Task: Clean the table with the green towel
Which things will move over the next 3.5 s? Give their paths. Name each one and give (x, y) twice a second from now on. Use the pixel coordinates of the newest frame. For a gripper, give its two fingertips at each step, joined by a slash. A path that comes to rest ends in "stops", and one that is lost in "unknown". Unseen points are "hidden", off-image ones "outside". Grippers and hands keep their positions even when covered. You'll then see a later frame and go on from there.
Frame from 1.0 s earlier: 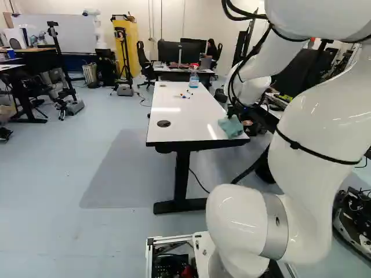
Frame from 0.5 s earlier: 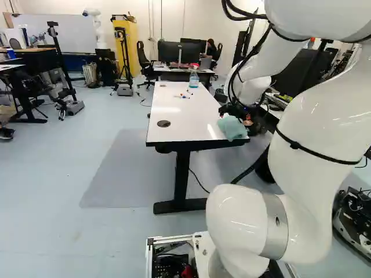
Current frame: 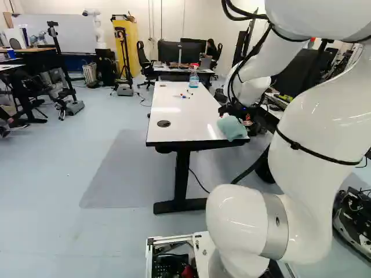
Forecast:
robot's right gripper: (222, 117)/(245, 118) (219, 117)/(242, 119) (213, 118)/(236, 119) (205, 120)/(228, 121) (197, 123)/(221, 123) (193, 125)/(217, 125) (191, 127)/(216, 126) (190, 127)/(215, 127)

